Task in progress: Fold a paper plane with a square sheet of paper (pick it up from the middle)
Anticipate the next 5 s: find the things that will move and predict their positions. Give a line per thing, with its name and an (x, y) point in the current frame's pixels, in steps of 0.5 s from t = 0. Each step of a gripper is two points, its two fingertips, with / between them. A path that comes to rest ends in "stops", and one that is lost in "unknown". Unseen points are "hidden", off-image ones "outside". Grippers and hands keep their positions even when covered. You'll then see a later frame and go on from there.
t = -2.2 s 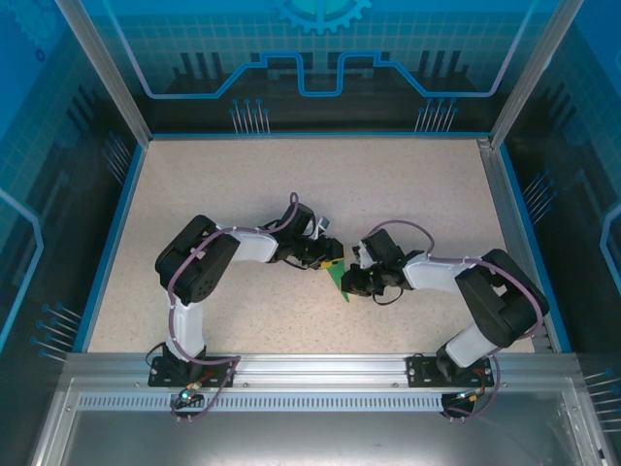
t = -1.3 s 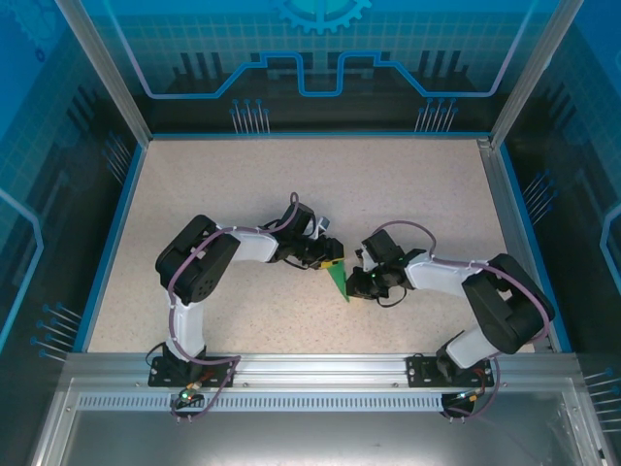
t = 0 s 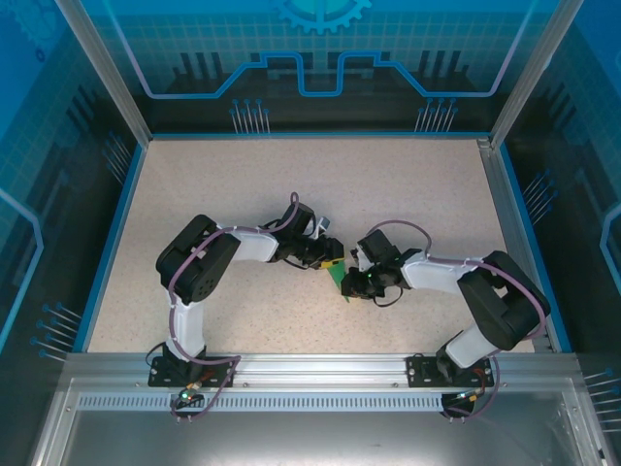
robot's right gripper: (343, 293)/(347, 294) (345, 294)/(348, 294) (349, 295)/(349, 295) (349, 296)/(350, 296) (352, 296)/(354, 296) (357, 302)/(363, 303) (349, 288)/(351, 288) (337, 284)/(338, 284) (341, 287)/(342, 287) (346, 293)/(347, 293) (349, 294)/(351, 294)

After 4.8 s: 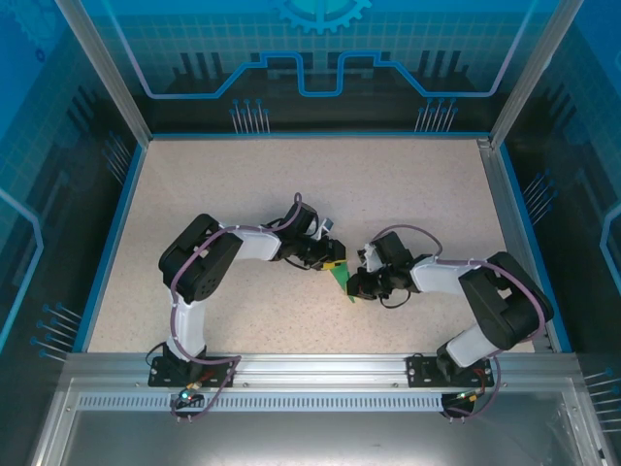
robot's left gripper: (338, 264)/(346, 260) (338, 264)/(346, 260) (338, 264)/(346, 260) (338, 264)/(346, 260) (338, 264)/(346, 260) (338, 263)/(348, 259) (336, 258)/(342, 256) (335, 270)/(341, 268) (332, 264)/(338, 262) (325, 251)/(331, 249) (313, 235)/(319, 232)
robot's right gripper: (347, 293)/(348, 293) (343, 290)/(346, 291) (348, 299)/(349, 299) (356, 302)/(359, 303) (339, 278)/(343, 280) (343, 286)/(344, 286) stops

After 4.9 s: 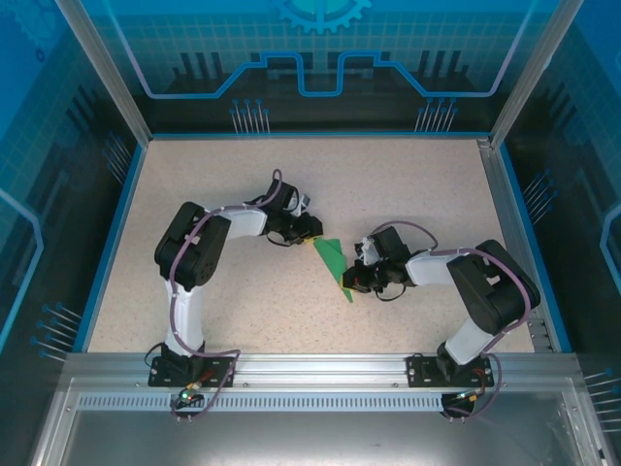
robot's left gripper: (316, 237)/(322, 234) (314, 227)/(318, 224) (325, 259)/(329, 257) (324, 257)/(329, 255) (324, 257)/(329, 255) (324, 257)/(329, 256) (324, 257)/(329, 255) (324, 257)/(329, 255) (324, 257)/(330, 254) (308, 247)/(327, 244) (319, 260)/(341, 257)
robot's right gripper: (342, 287)/(342, 287) (342, 286)/(342, 286) (342, 286)/(342, 286) (338, 280)/(339, 280) (331, 275)/(333, 275) (338, 285)/(341, 285) (340, 291)/(343, 292) (344, 300)/(347, 301) (348, 302)/(352, 303) (358, 284)/(367, 287) (358, 279)/(369, 282)

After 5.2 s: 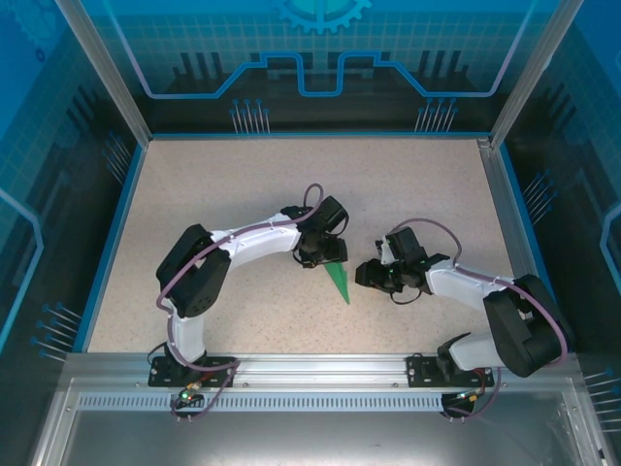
green paper plane: (333, 264) (331, 264) (330, 264) (330, 264) (329, 264) (329, 264) (329, 264) (330, 259) (340, 245) (336, 244) (334, 245)
robot's left gripper: (318, 263)/(339, 260) (318, 263)/(324, 263) (311, 267)/(317, 267) (312, 266)/(318, 265) (312, 266)/(318, 265) (312, 266)/(318, 265) (312, 266)/(317, 265) (307, 262)/(316, 261) (273, 261)/(284, 257) (264, 260)/(277, 255) (266, 261)/(279, 255)
robot's right gripper: (357, 279)/(368, 282) (349, 276)/(360, 279) (337, 273)/(350, 277) (333, 276)/(345, 278) (330, 276)/(343, 278) (332, 277)/(340, 277) (330, 279)/(335, 278) (334, 272)/(335, 272) (344, 247)/(346, 247) (339, 254)/(342, 253) (336, 259)/(342, 258)

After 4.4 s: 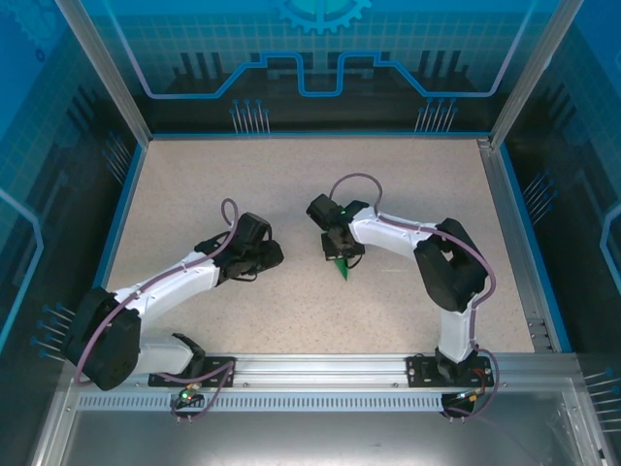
robot's left gripper: (264, 260)/(277, 255) (266, 261)/(279, 255) (266, 261)/(279, 256) (267, 262)/(280, 257) (266, 261)/(280, 256) (253, 251)/(277, 243) (207, 242)/(240, 230) (183, 230)/(216, 219) (192, 225)/(225, 220) (200, 220)/(232, 218) (205, 218)/(237, 218)
robot's right gripper: (341, 253)/(343, 253) (336, 259)/(341, 258) (335, 259)/(342, 259) (332, 259)/(342, 258) (330, 245)/(349, 244) (396, 217)/(434, 222) (414, 238)/(447, 238) (401, 225)/(433, 220) (405, 219)/(438, 216) stops

